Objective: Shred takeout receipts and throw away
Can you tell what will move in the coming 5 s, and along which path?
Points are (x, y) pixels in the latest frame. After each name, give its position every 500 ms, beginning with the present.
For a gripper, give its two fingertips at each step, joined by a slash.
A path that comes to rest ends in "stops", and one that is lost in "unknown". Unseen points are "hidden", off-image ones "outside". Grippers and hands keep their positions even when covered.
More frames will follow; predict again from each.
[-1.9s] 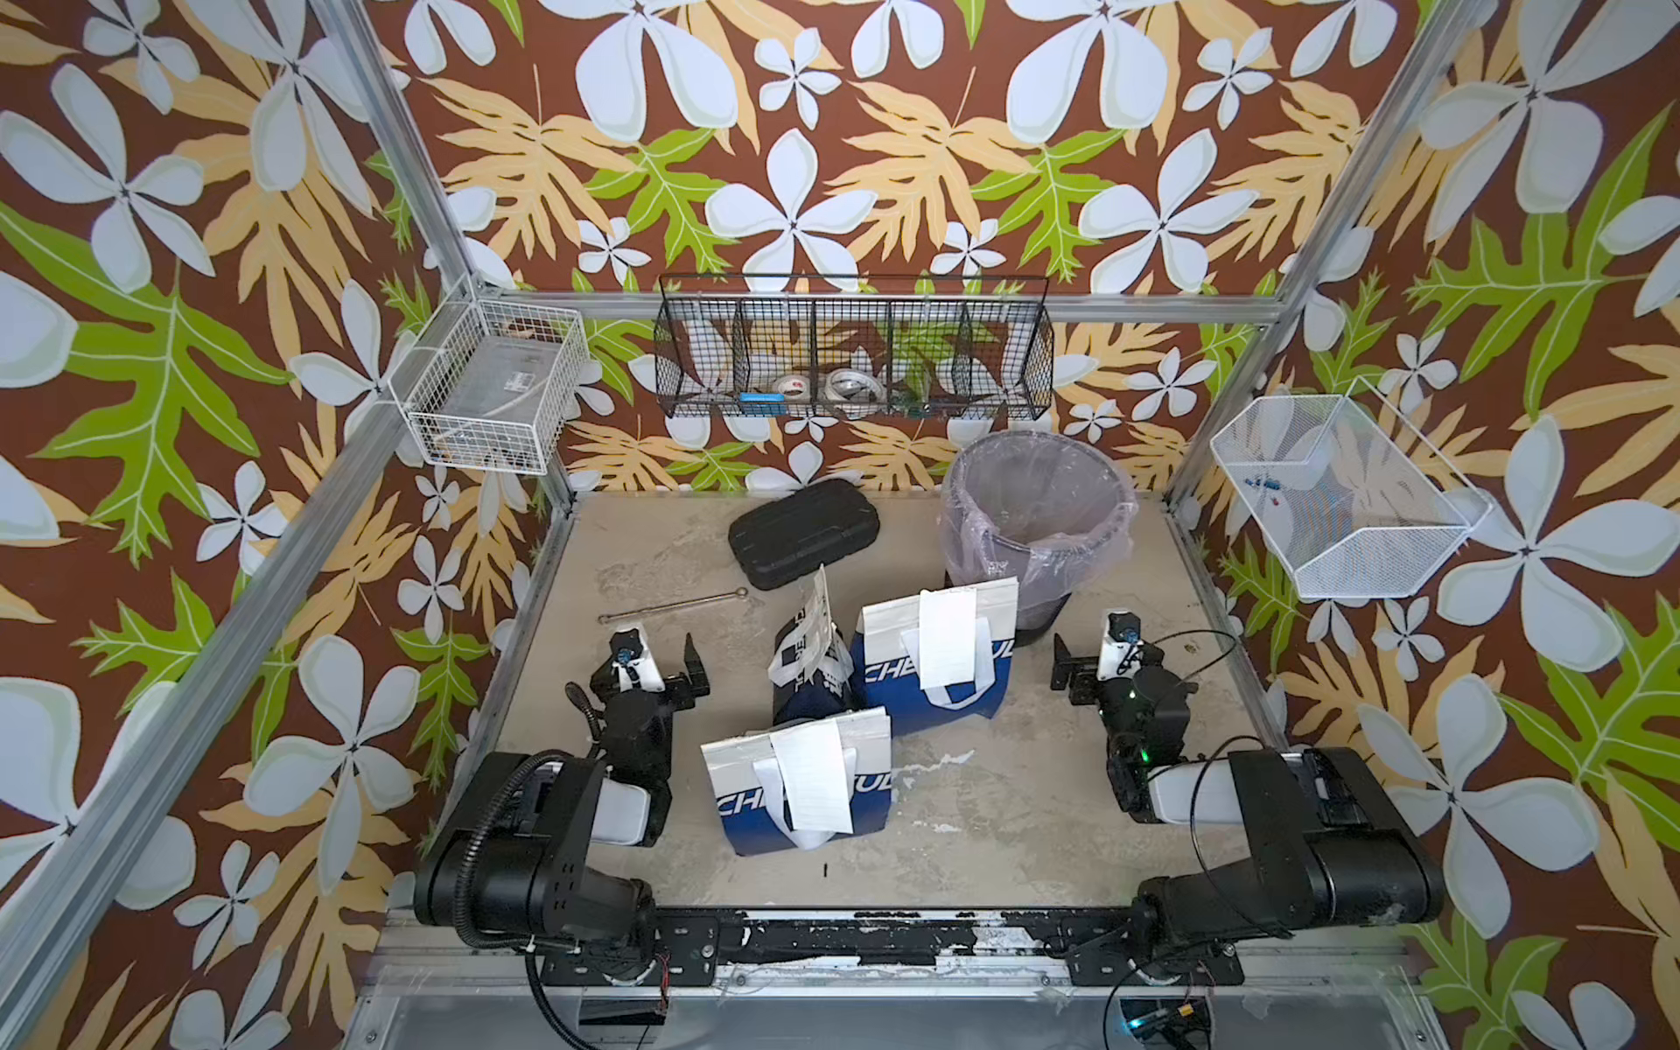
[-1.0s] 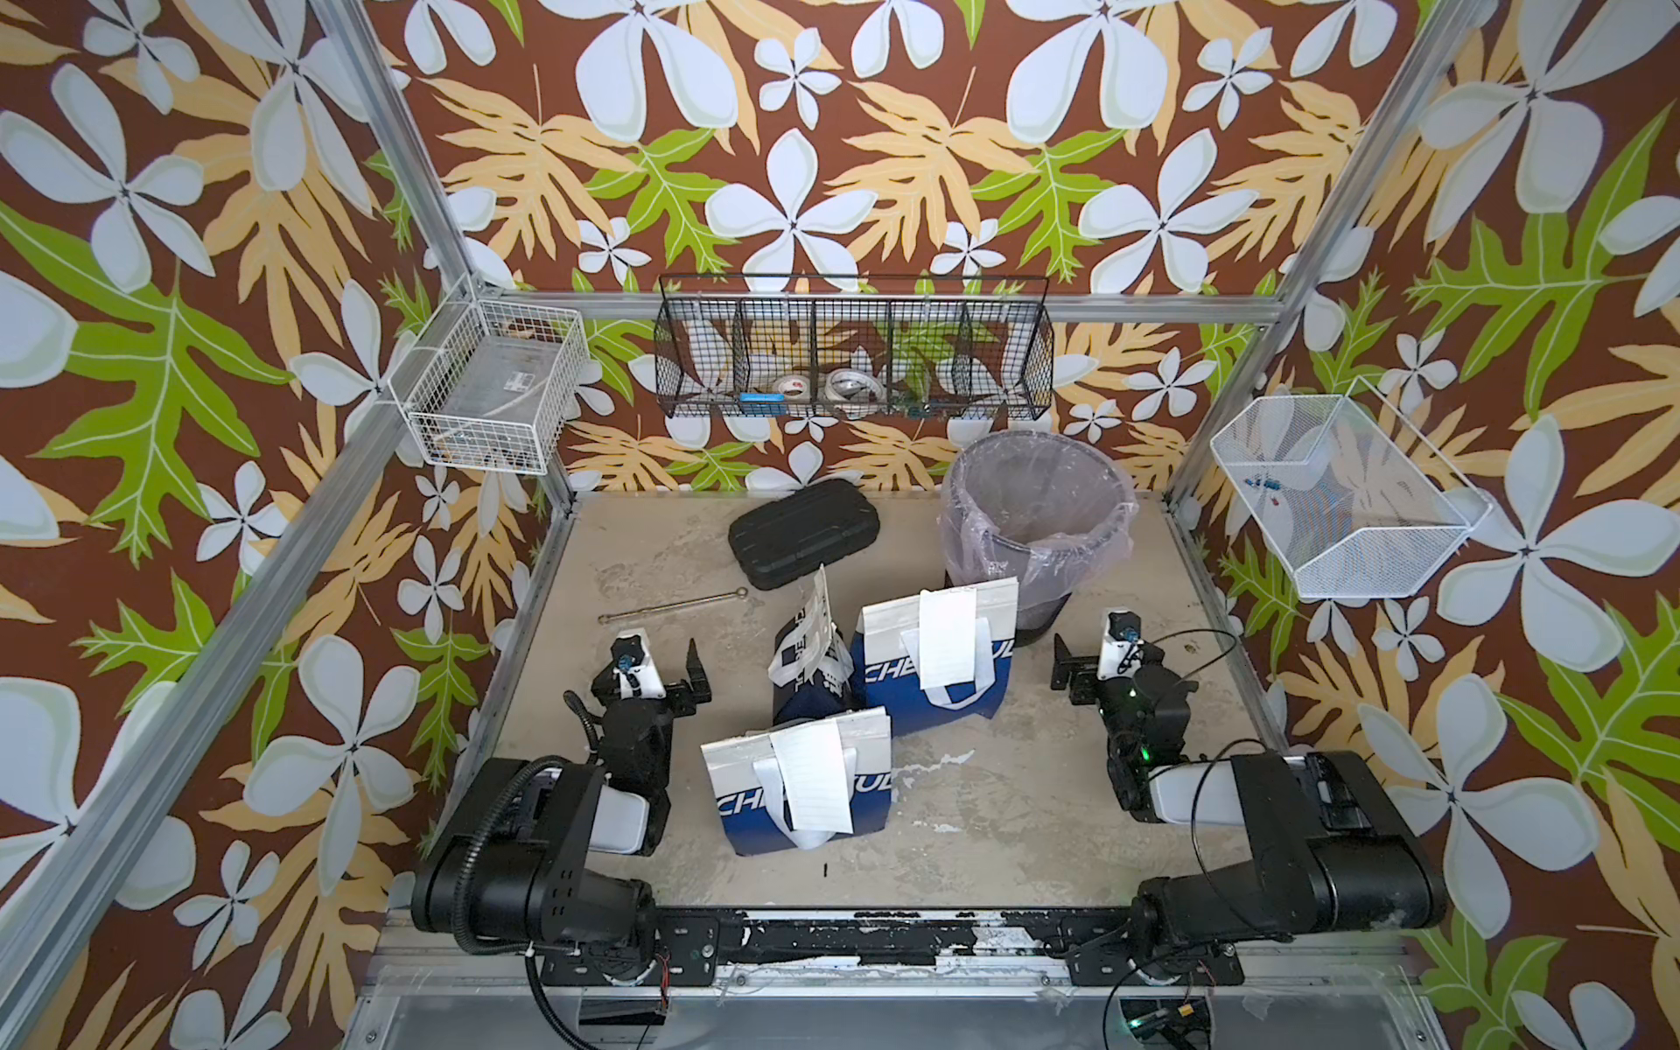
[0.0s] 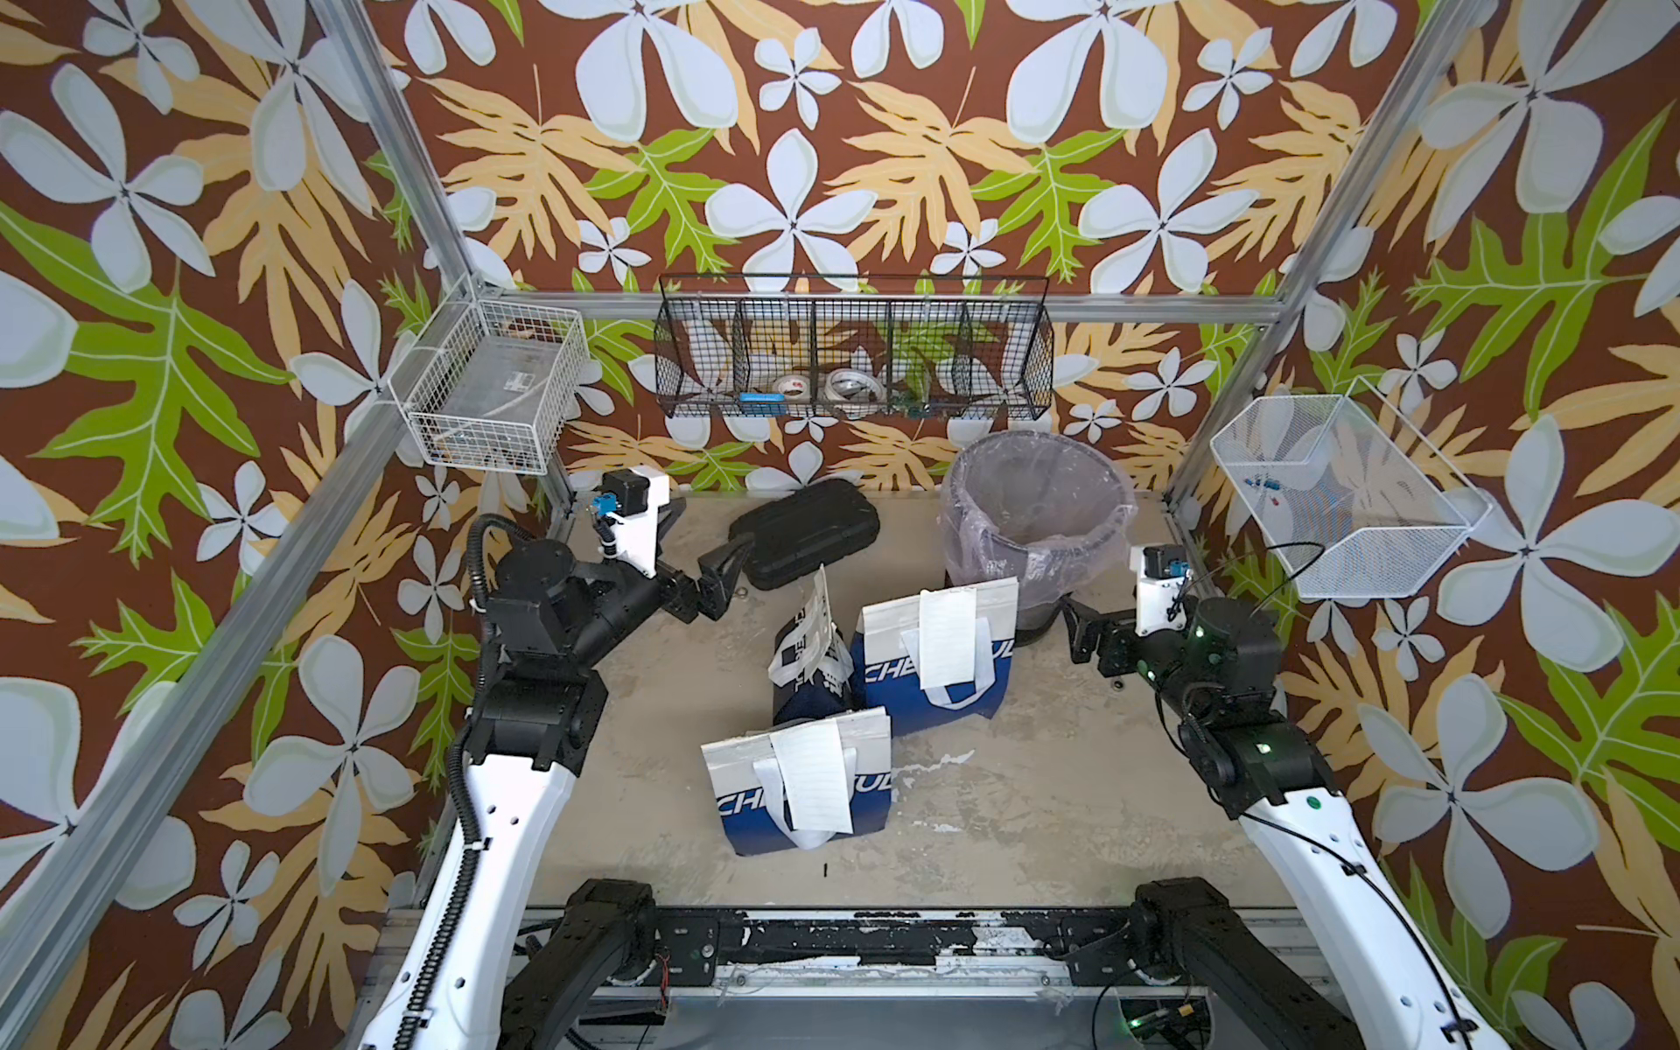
white paper receipt: (948, 635) (948, 635) (948, 635) (943, 629) (942, 627) (944, 629) (946, 632) (948, 614) (958, 601) (955, 605) (934, 619)
robot's left gripper: (687, 503)/(751, 536) (844, 553)/(882, 604) (888, 576)/(910, 609) (900, 601)/(904, 608) (903, 607)/(904, 609) (903, 608)/(904, 610) (906, 610)/(907, 613) (903, 608)/(904, 610) (893, 598)/(898, 607) (892, 553)/(911, 607) (927, 593)/(930, 612)
robot's right gripper: (1065, 601)/(1134, 590) (1009, 663)/(1047, 634) (971, 664)/(999, 641) (959, 661)/(979, 639) (953, 655)/(975, 635) (946, 647)/(960, 629) (941, 624)/(945, 619) (939, 614)/(939, 613) (955, 585)/(956, 584) (952, 598)/(952, 597) (925, 616)/(925, 615)

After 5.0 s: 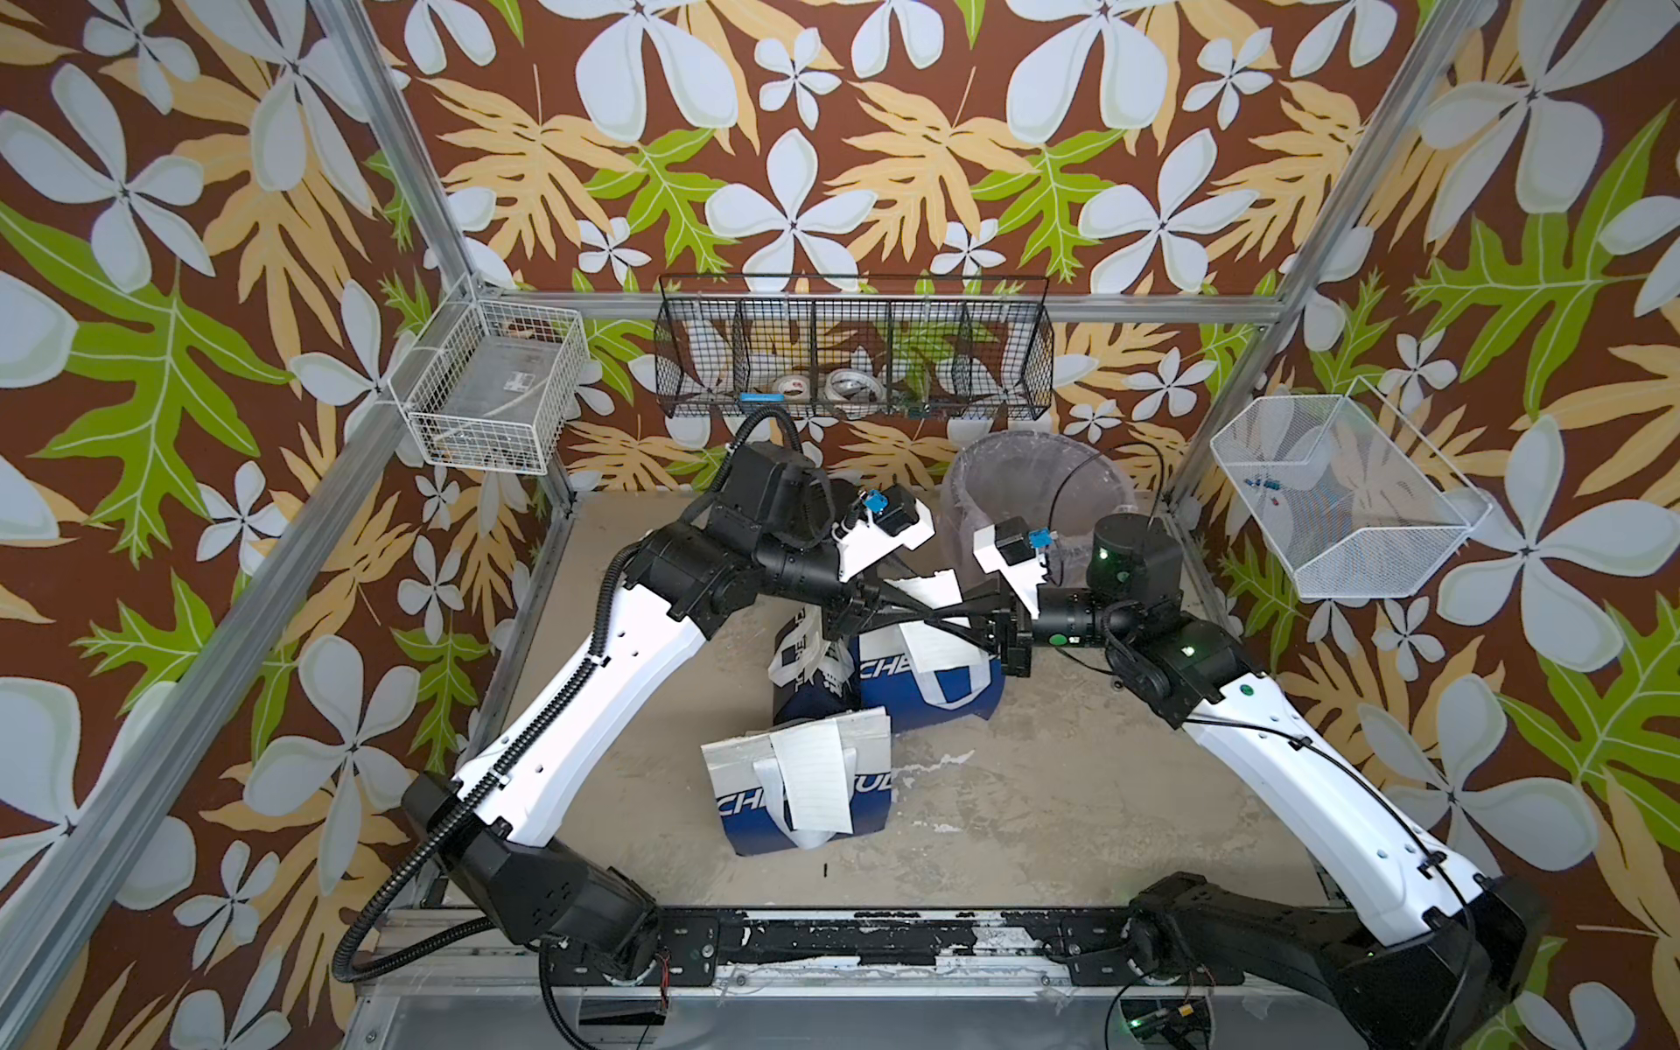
robot's left gripper: (926, 589)/(930, 613) (920, 591)/(921, 593) (917, 605)/(917, 608) (924, 601)/(930, 634) (930, 585)/(938, 642) (926, 573)/(938, 632) (934, 606)/(936, 618) (924, 599)/(924, 602) (905, 580)/(906, 582) (904, 604)/(905, 607) (907, 606)/(907, 609)
robot's right gripper: (925, 616)/(925, 615) (921, 632)/(923, 614) (925, 613)/(925, 612) (924, 605)/(925, 605) (925, 614)/(925, 613) (929, 618)/(929, 617) (928, 617)/(928, 616) (929, 638)/(931, 605) (959, 663)/(969, 592) (932, 618)/(942, 554) (928, 630)/(924, 588)

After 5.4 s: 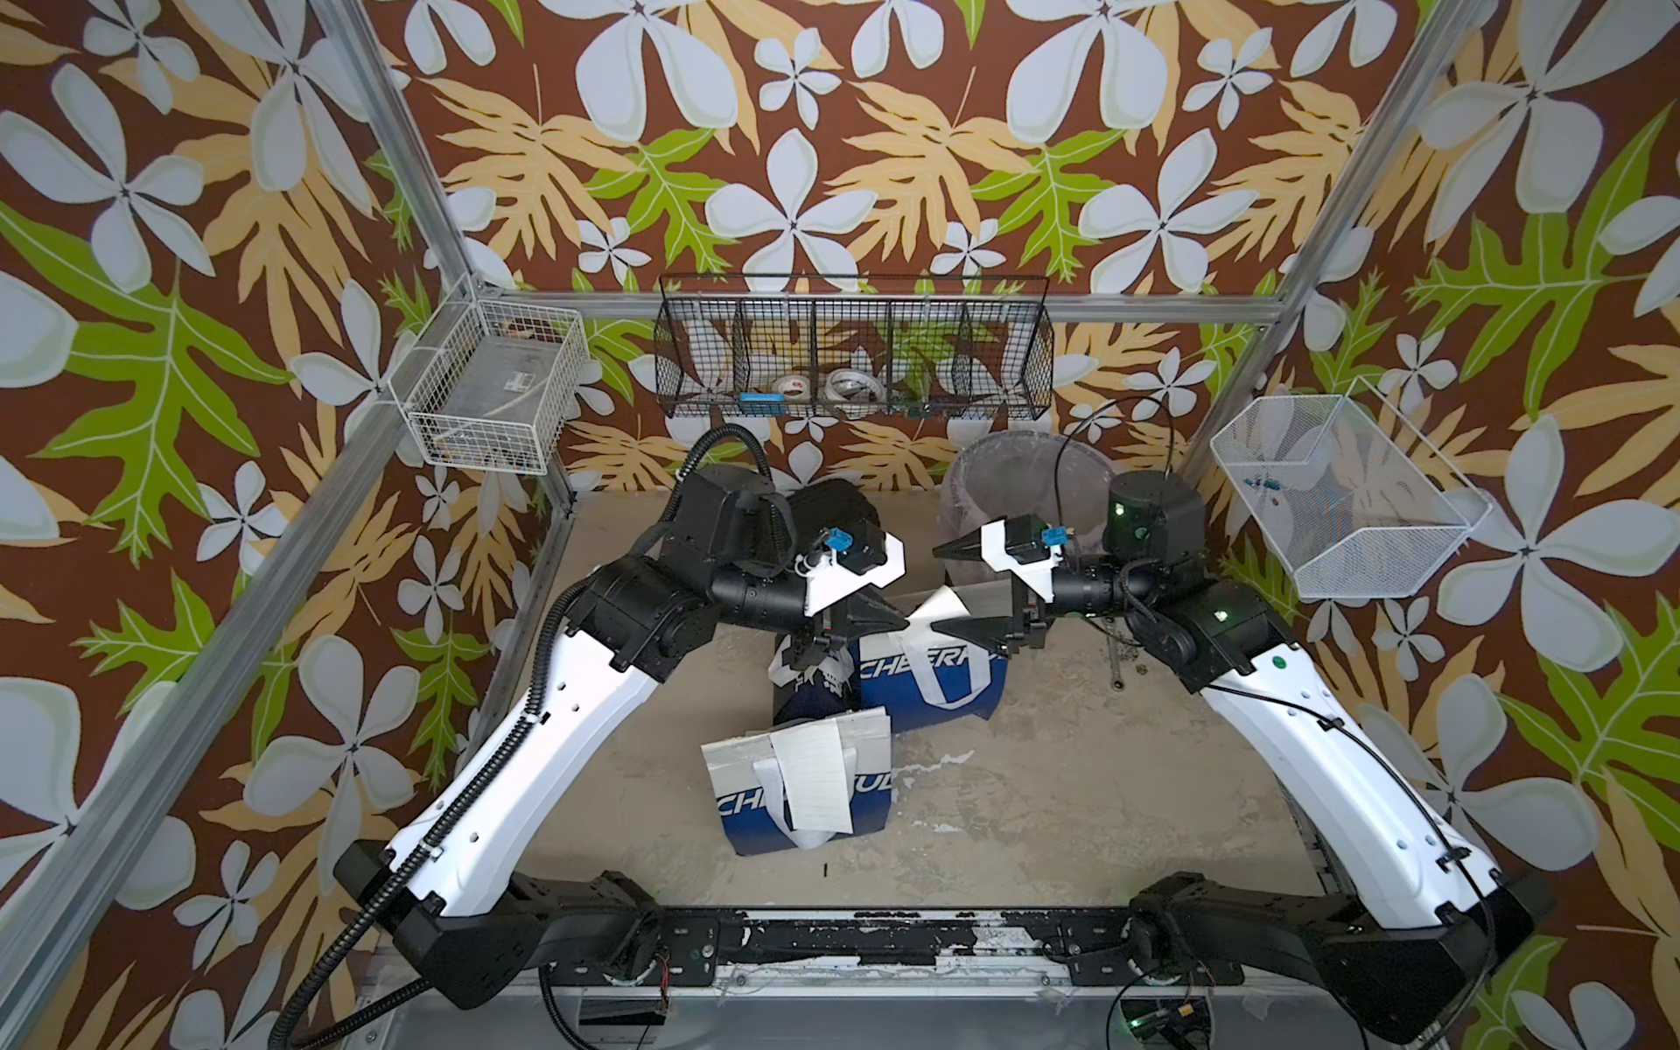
white paper receipt: (937, 609) (935, 609) (931, 600) (930, 586) (932, 570) (934, 554) (928, 569) (927, 564) (937, 564) (938, 556) (927, 548)
robot's left gripper: (906, 621)/(906, 624) (907, 616)/(907, 619) (914, 581)/(918, 613) (924, 597)/(925, 600) (913, 567)/(915, 570) (902, 528)/(919, 566) (911, 531)/(927, 581) (925, 563)/(926, 567) (920, 557)/(921, 559) (937, 568)/(938, 570) (899, 533)/(900, 535)
robot's right gripper: (932, 623)/(934, 554) (926, 622)/(921, 597) (925, 599)/(925, 598) (922, 588)/(922, 587) (920, 538)/(920, 537) (931, 528)/(932, 527) (929, 556)/(929, 555) (921, 551)/(922, 550) (911, 538)/(912, 537) (971, 492)/(972, 491) (974, 527)/(974, 526)

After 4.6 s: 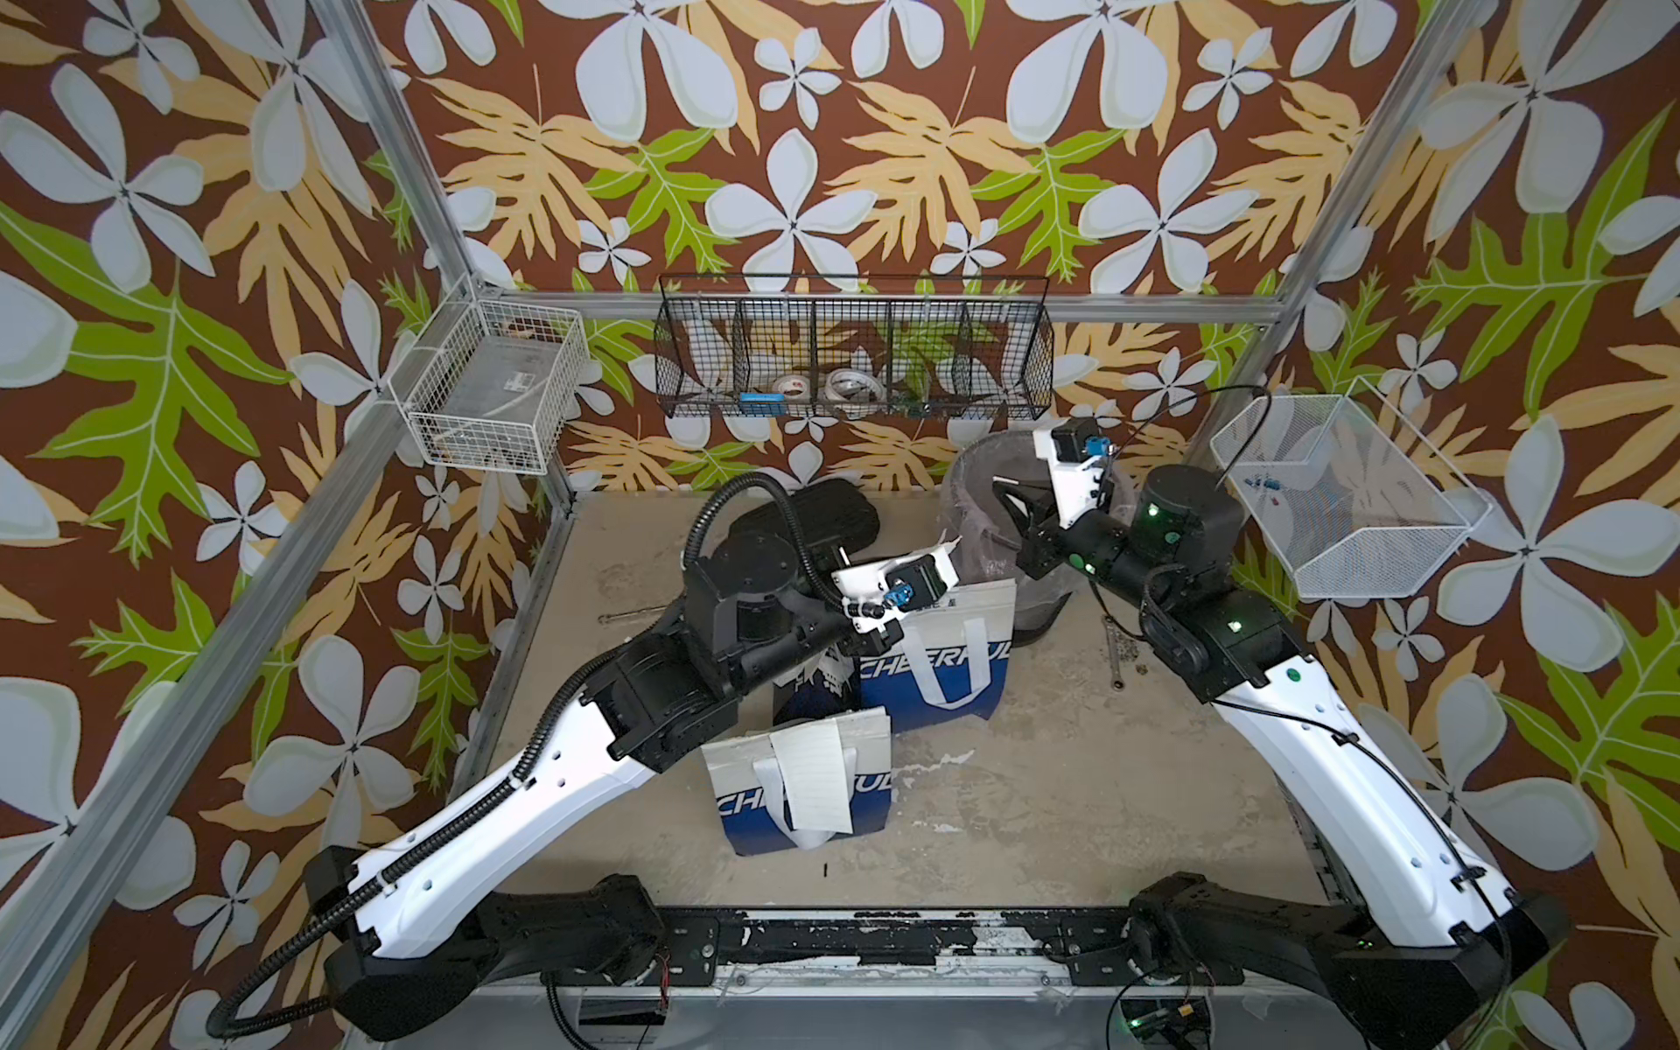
white paper receipt: (937, 554) (924, 546) (932, 551) (932, 551) (961, 522) (974, 501) (986, 485) (995, 474) stops
robot's left gripper: (920, 552)/(921, 555) (907, 536)/(908, 538) (928, 546)/(930, 548) (937, 552)/(938, 554) (953, 521)/(954, 523) (969, 500)/(970, 501) (991, 481)/(992, 483) (998, 469)/(999, 470) (1001, 466)/(1002, 467) (1012, 472)/(1012, 473) (1016, 469)/(1017, 470)
robot's right gripper: (995, 486)/(995, 486) (961, 540)/(961, 539) (942, 560)/(942, 559) (955, 537)/(955, 536) (1026, 461)/(1027, 461) (1017, 460)/(1046, 444) (1007, 483)/(1035, 455) (990, 491)/(1012, 459) (1002, 480)/(1025, 446) (1012, 483)/(1032, 452) (1011, 494)/(1024, 457)

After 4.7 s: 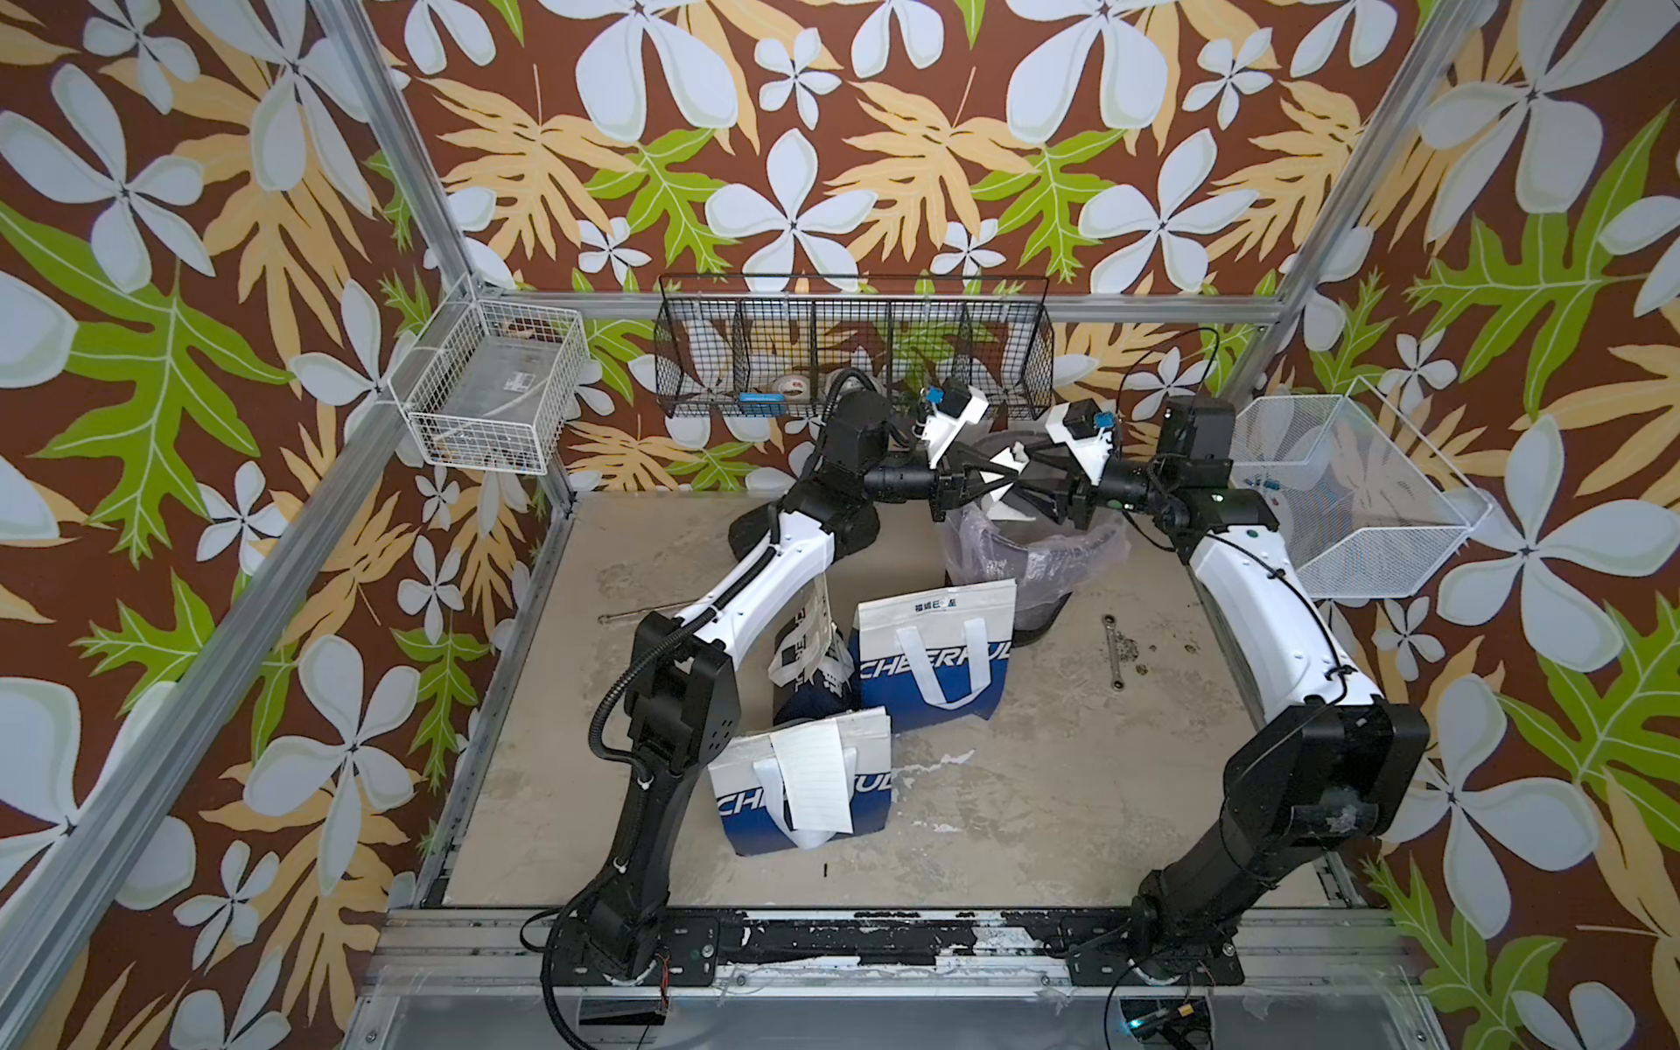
robot's left gripper: (1016, 472)/(1017, 473) (1015, 472)/(1015, 473) (1016, 477)/(1016, 478) (1012, 473)/(1013, 474) (1012, 460)/(1013, 461) (977, 448)/(978, 448) (999, 446)/(1000, 447) (1010, 442)/(1011, 443) (1019, 456)/(1020, 457) stops
robot's right gripper: (1007, 484)/(1021, 452) (1022, 493)/(1034, 455) (1010, 492)/(1013, 466) (1005, 490)/(1006, 489) (1009, 475)/(1009, 474) (998, 475)/(999, 474) (1044, 454)/(1066, 431) (1018, 478)/(1036, 451) (1008, 482)/(1017, 461) stops

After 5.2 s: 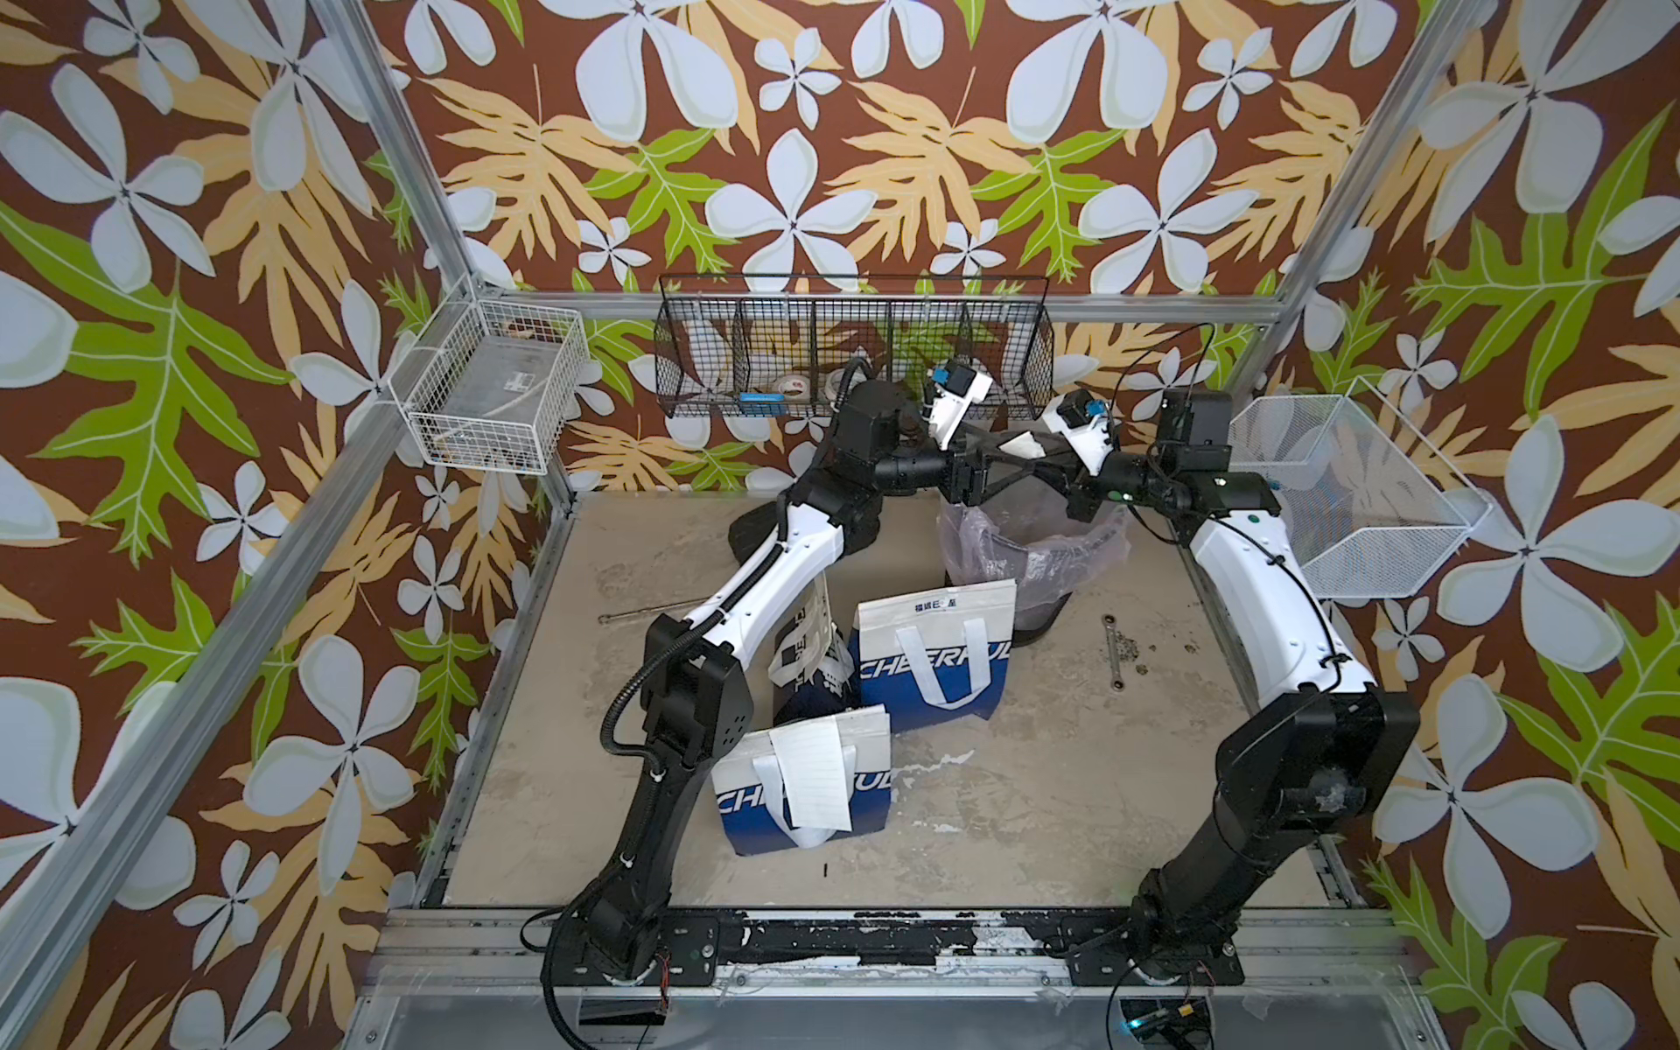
robot's left gripper: (1006, 440)/(1030, 463) (950, 431)/(990, 460) (950, 430)/(991, 460) (984, 438)/(1022, 467) (992, 443)/(1029, 471) (978, 441)/(1017, 465) (985, 441)/(1025, 469) (999, 439)/(1035, 468) (985, 456)/(1021, 484) (981, 429)/(1022, 460) (908, 454)/(956, 493)
robot's right gripper: (1025, 465)/(1026, 464) (1022, 485)/(1041, 465) (1006, 503)/(1022, 475) (987, 512)/(1004, 477) (995, 508)/(1015, 472) (1013, 520)/(1036, 485) (1019, 517)/(1043, 484) (1001, 531)/(1017, 495) (1017, 495)/(1043, 461) (1009, 515)/(1029, 481) (992, 546)/(1010, 506)

